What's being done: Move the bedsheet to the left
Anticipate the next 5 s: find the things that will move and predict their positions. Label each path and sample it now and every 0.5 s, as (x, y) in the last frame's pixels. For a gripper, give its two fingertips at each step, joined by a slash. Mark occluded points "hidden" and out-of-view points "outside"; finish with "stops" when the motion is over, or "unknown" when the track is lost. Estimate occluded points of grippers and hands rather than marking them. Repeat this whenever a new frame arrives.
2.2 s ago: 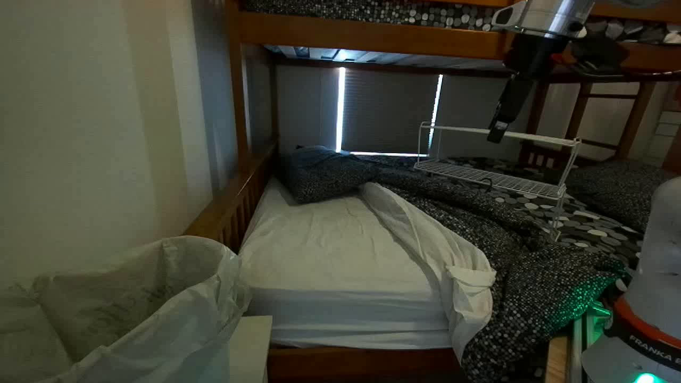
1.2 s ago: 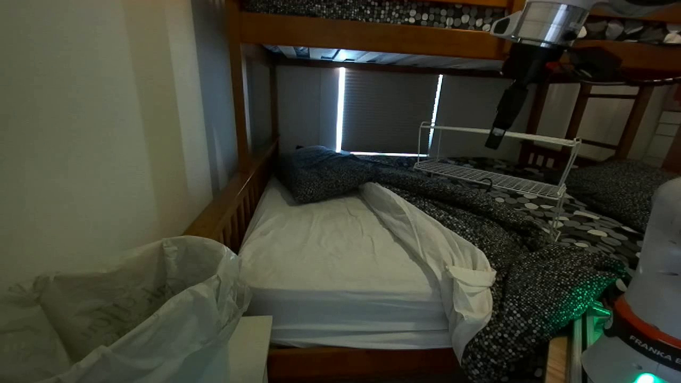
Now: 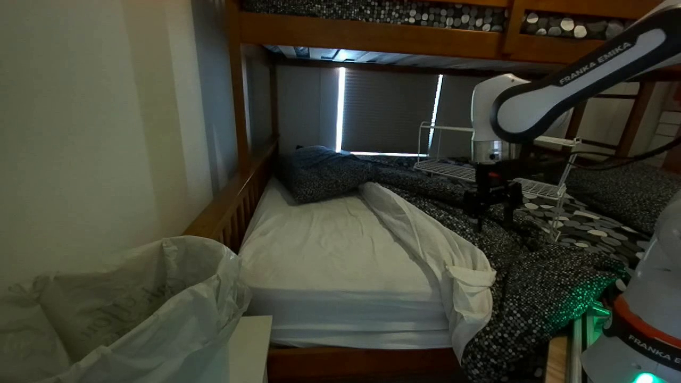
white bedsheet: (443, 257) (443, 257) (443, 257) (443, 257) (443, 257) (443, 257) (440, 256) (429, 254) (415, 253) (409, 252) (407, 251)
dark patterned comforter: (529, 259) (529, 259) (529, 259) (529, 259) (529, 259) (529, 259) (528, 259) (522, 259) (515, 259) stops
gripper: (507, 222)/(479, 231) (493, 252)/(463, 259) (490, 252)/(461, 259) (483, 256)/(450, 258) (477, 265)/(445, 267) (467, 270)/(448, 271) (458, 272)/(456, 272) (432, 248)/(430, 248) (412, 236)/(411, 236) (395, 226)/(393, 226) (394, 226)/(392, 226)

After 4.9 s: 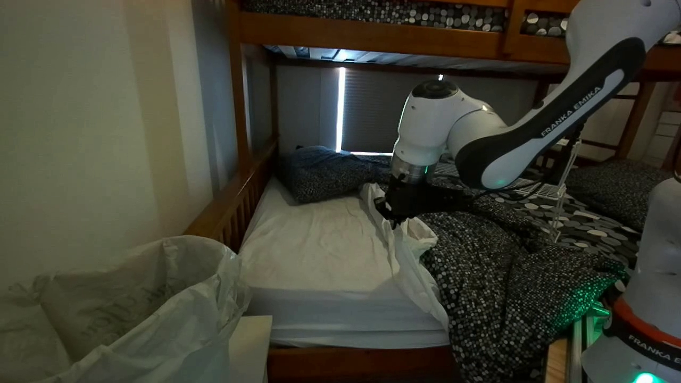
white bedsheet: (409, 252) (395, 255) (375, 261) (365, 264) (361, 262) (358, 259) (355, 256) (353, 254) (365, 268) (373, 279) (373, 282)
gripper: (395, 226)/(393, 226) (355, 224)/(354, 224) (297, 255)/(295, 256) (278, 283)/(277, 284) (277, 282)/(276, 284) (282, 276)/(281, 277) (275, 239)/(274, 240) (241, 252)/(239, 253) (231, 259)/(229, 260) (216, 258)/(192, 265) (266, 281)/(227, 298)

